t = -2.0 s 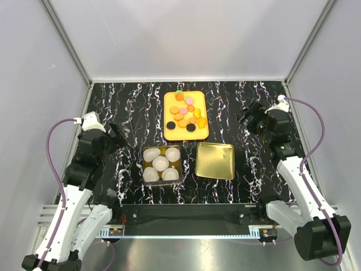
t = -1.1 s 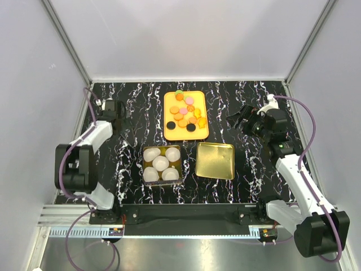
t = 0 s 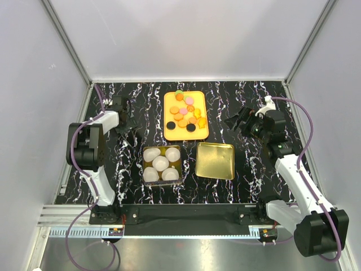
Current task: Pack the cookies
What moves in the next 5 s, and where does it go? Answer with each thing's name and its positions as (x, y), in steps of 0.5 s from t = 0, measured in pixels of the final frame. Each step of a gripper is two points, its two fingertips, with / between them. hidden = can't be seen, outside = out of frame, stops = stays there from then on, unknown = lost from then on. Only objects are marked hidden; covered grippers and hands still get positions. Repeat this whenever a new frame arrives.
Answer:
metal tongs: (127, 140) (127, 140) (127, 140) (123, 124) (134, 119) (164, 116) (164, 126) (165, 129) stops
robot's left gripper: (118, 135)/(133, 128) (118, 138)/(133, 131) (122, 138)/(129, 134) (119, 125)/(127, 122) (132, 119)/(140, 117) (158, 122)/(165, 122) (158, 131)/(166, 132) (159, 134)/(167, 136) (160, 136)/(168, 137) (160, 136)/(167, 137) (161, 134)/(168, 135)

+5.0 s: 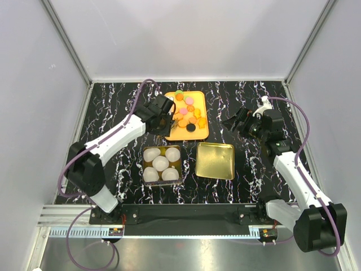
metal tongs: (167, 129) (156, 133) (143, 149) (140, 160) (139, 162) (138, 163) (138, 165) (145, 156) (156, 143) (167, 129) (175, 122)
black round cookie: (171, 123) (163, 123) (153, 135) (149, 144) (149, 146) (148, 147) (148, 150) (148, 152) (149, 154) stops
robot's left gripper: (161, 133)/(167, 134) (153, 132)/(159, 133) (138, 153)/(145, 154) (135, 165)/(142, 165) (133, 166)/(140, 166) (133, 168)/(140, 168) (132, 169)/(139, 169) (131, 169)/(140, 169) (135, 157)/(143, 157) (157, 134)/(166, 135) (167, 125)/(176, 126)

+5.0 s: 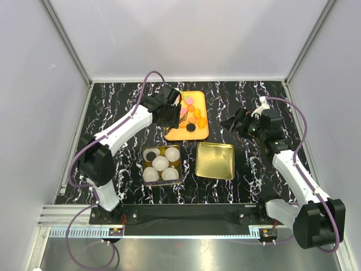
metal tongs: (175, 123) (173, 122) (174, 123) (174, 123) (173, 118) (164, 122) (155, 142) (157, 156) (158, 159) (159, 155) (178, 133)
orange round cookie: (178, 117) (178, 117) (178, 117) (178, 117) (178, 112) (171, 112) (166, 130) (168, 146) (171, 151) (173, 156) (173, 156)
robot's left gripper: (167, 126)/(176, 127) (165, 125)/(174, 126) (166, 126)/(175, 127) (167, 127)/(174, 127) (167, 122)/(174, 123) (157, 127)/(164, 128) (147, 147)/(155, 148) (149, 161)/(156, 163) (150, 164)/(159, 166) (151, 156)/(160, 159) (170, 138)/(179, 140)

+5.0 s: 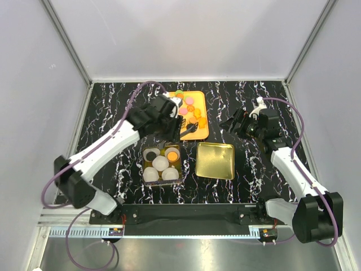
metal tongs: (178, 133) (181, 135) (182, 135) (183, 135) (182, 132) (176, 131) (153, 148) (149, 160) (145, 168) (144, 171) (148, 165)
black round cookie: (191, 128) (191, 128) (191, 128) (191, 127) (190, 125) (186, 122) (167, 136) (162, 149) (159, 158) (159, 162) (160, 164)
robot's left gripper: (169, 137)/(179, 140) (174, 138)/(182, 141) (175, 138)/(184, 141) (176, 136)/(185, 139) (177, 134)/(183, 136) (169, 133)/(176, 135) (144, 155)/(151, 157) (139, 170)/(145, 172) (139, 172)/(145, 173) (137, 177)/(144, 179) (136, 177)/(145, 179)

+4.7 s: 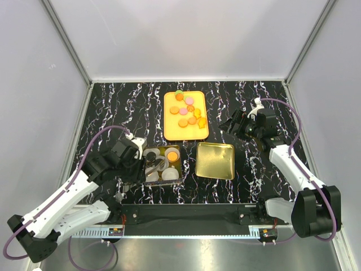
metal tongs: (144, 171) (151, 160) (169, 136) (181, 126) (186, 124) (186, 124) (187, 124) (187, 124) (185, 120) (165, 135) (152, 156)
orange round cookie: (192, 120) (192, 120) (192, 120) (192, 120) (192, 120) (192, 120) (192, 120) (192, 119) (192, 114) (176, 125) (166, 145)
robot's left gripper: (137, 177)/(145, 179) (138, 173)/(147, 176) (160, 138)/(169, 141) (176, 128)/(185, 131) (177, 126)/(186, 129) (177, 126)/(185, 129) (179, 127)/(187, 129) (179, 128)/(185, 130) (180, 123)/(186, 125) (160, 131)/(166, 133) (141, 167)/(147, 170)

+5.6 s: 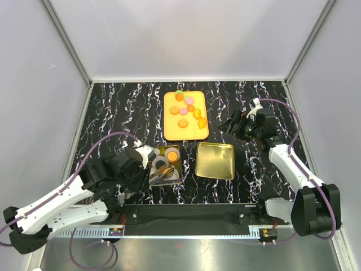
metal tongs: (149, 181) (151, 181) (156, 166) (168, 140) (176, 128) (177, 127) (178, 127) (177, 127) (177, 126) (168, 133) (160, 141)
orange round cookie: (183, 123) (183, 123) (183, 123) (183, 123) (183, 123) (183, 123) (183, 123) (183, 122) (183, 121) (176, 126) (170, 132)
robot's left gripper: (143, 184)/(148, 187) (144, 183)/(152, 187) (145, 176)/(153, 179) (163, 138)/(171, 141) (168, 128)/(177, 131) (169, 128)/(177, 131) (170, 129)/(179, 132) (170, 131)/(177, 133) (170, 130)/(176, 132) (166, 129)/(172, 131) (141, 158)/(148, 160)

